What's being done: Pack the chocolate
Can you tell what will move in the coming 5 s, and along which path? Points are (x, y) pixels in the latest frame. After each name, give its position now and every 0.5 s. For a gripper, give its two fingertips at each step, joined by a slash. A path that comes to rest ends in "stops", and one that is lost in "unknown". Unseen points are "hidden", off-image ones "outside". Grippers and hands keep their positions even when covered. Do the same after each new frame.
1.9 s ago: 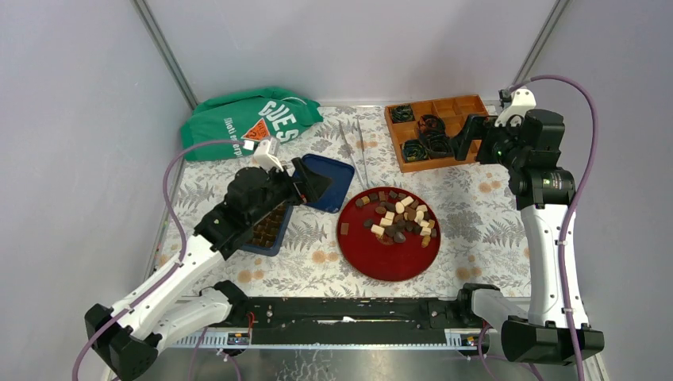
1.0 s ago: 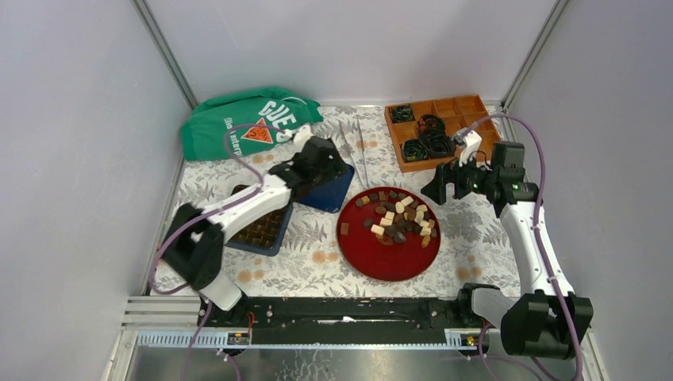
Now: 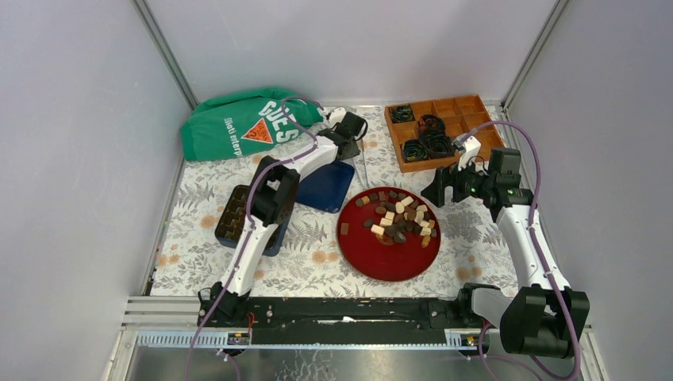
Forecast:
metal tongs with white handle: (356, 154) (361, 146) (368, 153) (378, 175) (388, 177) (393, 175) (393, 166) (374, 162) (373, 166) (381, 170) (386, 170)
robot's left gripper: (338, 152)/(344, 150) (344, 149)/(344, 149) (352, 129)/(352, 129) (375, 168)/(375, 168) (389, 169)/(389, 169) (392, 165)/(392, 165) (394, 160)/(394, 160) (371, 154)/(371, 154) (376, 154)/(376, 154) (386, 158)/(386, 158) (389, 154)/(389, 154)
robot's right gripper: (422, 192)/(443, 181) (422, 193)/(442, 181) (414, 205)/(424, 185) (401, 185)/(402, 172) (391, 188)/(390, 181) (385, 184)/(385, 184) (386, 177)/(386, 176) (402, 199)/(404, 179) (398, 200)/(399, 188) (390, 194)/(391, 186) (386, 189)/(386, 187)

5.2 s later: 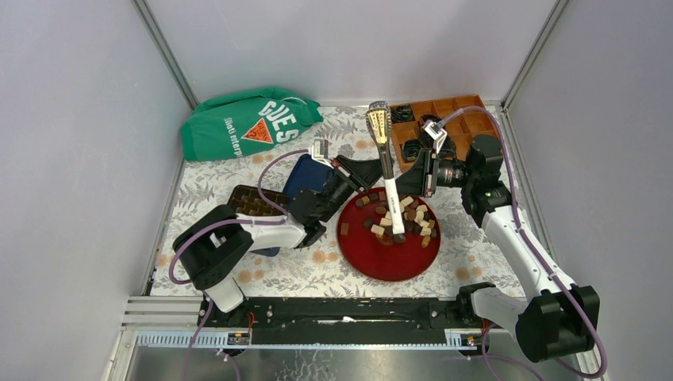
metal tongs with white handle: (388, 169) (388, 174) (387, 176) (380, 177) (361, 178) (366, 173) (373, 174) (374, 173) stops
robot's left gripper: (389, 154)/(389, 154) (374, 147)/(374, 148) (381, 153)/(382, 154) (378, 154)/(378, 154) (351, 152)/(351, 152) (358, 147)/(358, 147) (365, 150)/(365, 150) stops
robot's right gripper: (386, 188)/(386, 188) (387, 197)/(387, 197) (386, 200)/(386, 200) (388, 202)/(387, 194) (396, 203)/(396, 189) (384, 204)/(384, 192) (378, 191)/(377, 183) stops

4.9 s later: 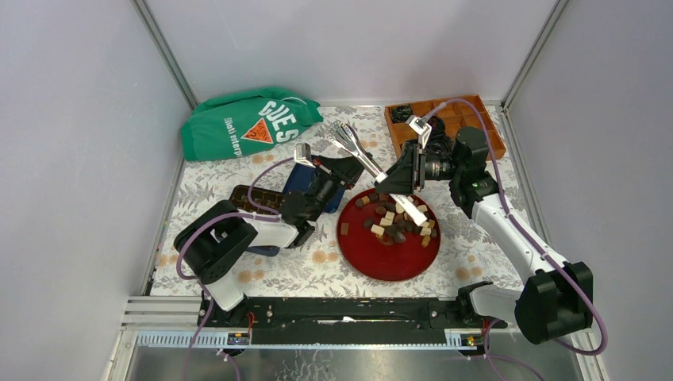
robot's left gripper: (366, 148)/(366, 148) (365, 151)/(362, 147) (353, 175)/(353, 177) (363, 176)/(365, 180) (372, 164)/(375, 166) (378, 156)/(379, 158) (380, 155)/(380, 156) (381, 153)/(381, 153) (378, 151)/(378, 151) (379, 152)/(378, 150) (363, 169)/(365, 170)

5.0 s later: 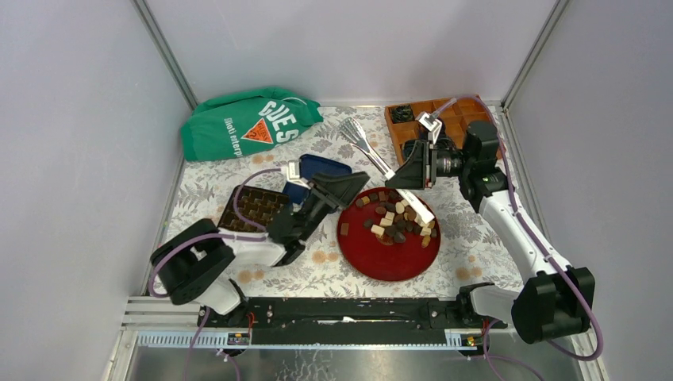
metal tongs with white handle: (386, 170) (395, 173) (405, 185) (412, 196) (416, 208) (408, 222) (399, 224) (397, 225) (392, 228) stops
robot's left gripper: (364, 169)/(366, 170) (325, 192)/(339, 192) (297, 199)/(320, 197) (300, 222)/(321, 221) (306, 237)/(322, 235) (308, 224)/(321, 223) (302, 217)/(318, 214) (287, 202)/(306, 200) (287, 204)/(306, 203) (284, 209)/(302, 206) (274, 213)/(284, 211)
robot's right gripper: (386, 183)/(385, 181) (396, 185)/(396, 182) (405, 195)/(409, 190) (411, 205)/(416, 200) (421, 215)/(425, 209) (414, 232)/(416, 224) (403, 233)/(404, 222) (400, 233)/(401, 222) (396, 238)/(397, 225) (392, 237)/(394, 226) (396, 233)/(399, 222)

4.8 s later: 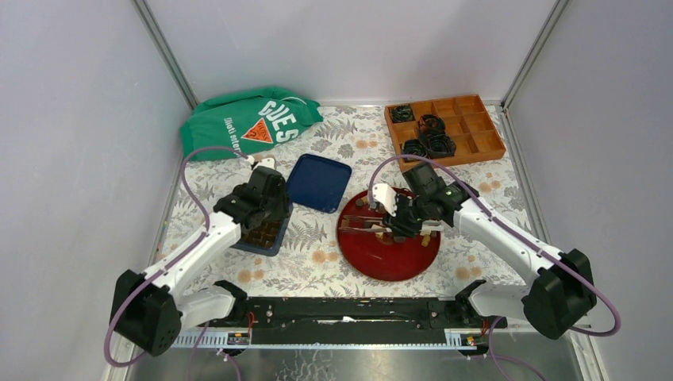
metal tongs with white handle: (390, 224) (391, 222) (390, 214) (384, 204) (371, 201) (362, 202) (360, 201) (360, 201) (359, 201) (391, 206) (409, 215)
blue chocolate box with grid insert: (256, 221) (256, 221) (273, 225) (284, 229) stops
brown rectangular chocolate: (345, 223) (346, 218) (343, 212) (336, 204) (324, 204) (317, 206) (315, 206) stops
robot's left gripper: (276, 210)/(286, 208) (279, 219)/(286, 219) (296, 225)/(300, 225) (309, 233)/(318, 231) (272, 206)/(298, 205) (250, 198)/(279, 196) (250, 197)/(279, 196) (250, 197)/(279, 196) (250, 198)/(279, 196) (286, 206)/(306, 205) (309, 214)/(324, 208)
robot's right gripper: (394, 233)/(396, 222) (397, 232)/(399, 222) (397, 226)/(400, 216) (388, 212)/(390, 202) (371, 209)/(373, 199) (362, 211)/(363, 201) (362, 211)/(364, 201) (362, 211)/(364, 200) (361, 211)/(363, 200) (384, 209)/(387, 199) (413, 229)/(418, 221)

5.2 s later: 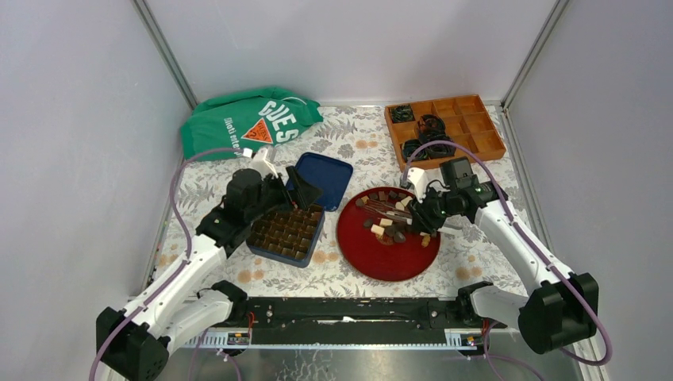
metal tongs with white handle: (414, 219) (414, 214) (413, 212) (415, 211) (416, 214) (413, 217) (408, 218) (406, 217) (406, 216) (402, 209) (389, 195)
dark chocolate piece: (368, 223) (368, 223) (368, 223) (368, 223) (368, 223) (367, 224) (364, 226) (363, 225) (363, 224) (358, 216) (341, 200)
robot's left gripper: (301, 194)/(321, 191) (281, 189)/(306, 193) (278, 187)/(303, 192) (278, 187)/(303, 192) (278, 187)/(303, 192) (278, 187)/(303, 192) (278, 187)/(303, 193) (278, 187)/(303, 193) (278, 187)/(303, 193) (277, 187)/(303, 192) (253, 186)/(282, 190)
robot's right gripper: (412, 228)/(417, 220) (414, 226)/(418, 217) (415, 219)/(418, 210) (419, 220)/(422, 210) (420, 225)/(422, 215) (416, 228)/(418, 217) (411, 229)/(413, 218) (410, 227)/(411, 216) (410, 225)/(411, 216) (410, 223)/(412, 213) (389, 204)/(390, 194)

